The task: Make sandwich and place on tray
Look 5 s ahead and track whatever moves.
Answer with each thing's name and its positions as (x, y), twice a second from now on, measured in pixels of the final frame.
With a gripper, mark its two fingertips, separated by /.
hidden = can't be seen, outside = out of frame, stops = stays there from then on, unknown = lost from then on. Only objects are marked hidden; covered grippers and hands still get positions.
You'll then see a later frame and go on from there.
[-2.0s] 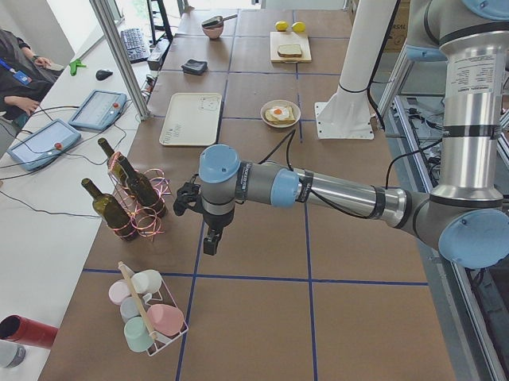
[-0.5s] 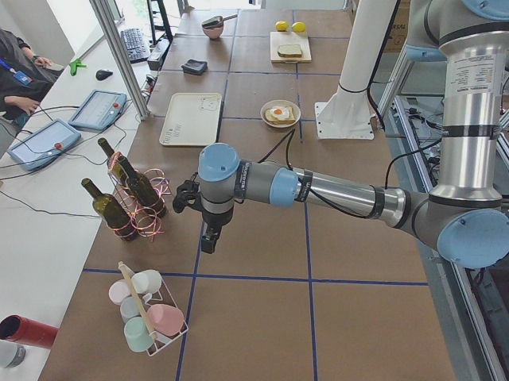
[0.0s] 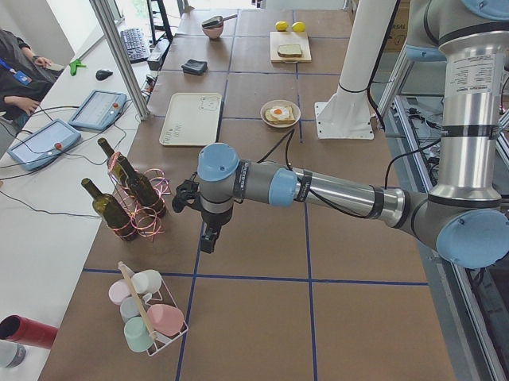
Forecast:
plain bread slice: (289, 50) (289, 50) (289, 50) (289, 50) (289, 50) (289, 50) (289, 50) (289, 50) (287, 53) (279, 60) (272, 68)
robot's right gripper: (260, 13)/(256, 8) (268, 29)/(265, 23) (275, 42)/(273, 37) (280, 49)/(278, 46) (284, 51)/(282, 48) (285, 52)/(283, 49) (285, 52)/(284, 51) (285, 51)/(284, 50) (284, 46)/(284, 46) (274, 50)/(274, 50) (268, 70)/(268, 70)

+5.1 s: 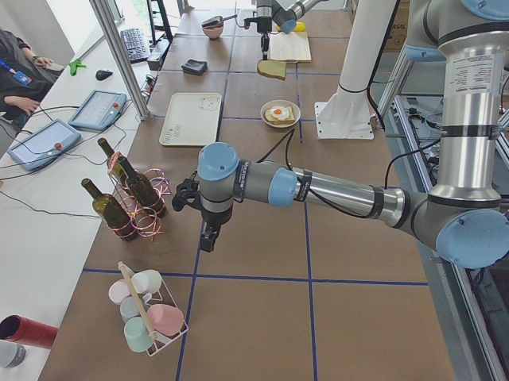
plain bread slice: (271, 69) (275, 82) (278, 94) (282, 107) stops
robot's left gripper: (210, 248)/(222, 223) (210, 247)/(222, 222) (211, 246)/(223, 220) (211, 246)/(223, 220) (210, 245)/(222, 220) (210, 245)/(223, 220) (205, 236)/(218, 212) (184, 215)/(202, 193) (190, 192)/(208, 173) (218, 152)/(229, 134) (253, 133)/(255, 115)
robot's right gripper: (269, 74)/(269, 74) (277, 94)/(276, 94) (277, 101)/(276, 101) (276, 103)/(276, 103) (276, 104)/(274, 103) (265, 95)/(263, 93) (245, 75)/(243, 70) (240, 51)/(237, 45) (246, 24)/(243, 18) (256, 15)/(254, 8) (258, 15)/(256, 8)

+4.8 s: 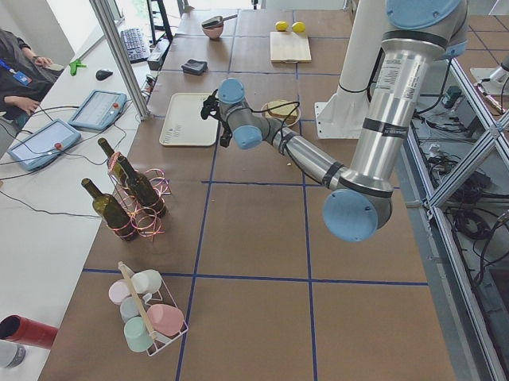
plain bread slice: (282, 109) hidden hidden hidden (282, 109) (280, 108) (277, 107) (255, 102) (224, 96) (193, 90) (188, 97)
round white plate: (280, 113) (280, 113) (280, 113) (280, 113) (280, 113) (279, 113) (277, 111) (254, 107) (223, 101) (192, 95) (187, 103)
bread slice with fried egg: (280, 114) (280, 114) (280, 114) (280, 114) (280, 114) (279, 114) (277, 112) (254, 108) (223, 102) (192, 96) (187, 103)
robot's left gripper: (240, 137)/(245, 118) (266, 132)/(267, 115) (278, 133)/(278, 123) (284, 131)/(283, 123) (284, 131)/(284, 125) (284, 129)/(284, 128) (282, 127)/(282, 126) (258, 121)/(258, 120) (225, 110)/(225, 110) (202, 108)/(202, 107) (192, 116)/(192, 115)

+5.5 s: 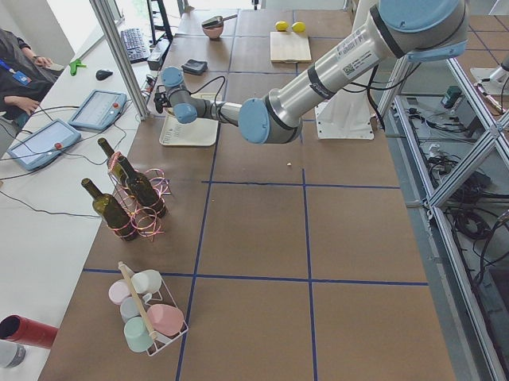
robot's left gripper: (187, 122)/(187, 122) (192, 127)/(192, 123) (188, 129)/(189, 116) (183, 127)/(187, 110) (182, 148)/(191, 131) (176, 204)/(191, 184) (194, 252)/(208, 228) (234, 281)/(242, 252) (234, 275)/(242, 247) stops
robot's right gripper: (258, 15)/(256, 8) (257, 15)/(255, 8) (257, 15)/(255, 8) (256, 15)/(254, 8) (256, 14)/(254, 8) (253, 13)/(251, 6) (250, 8)/(250, 1) (259, 10)/(259, 3) stops

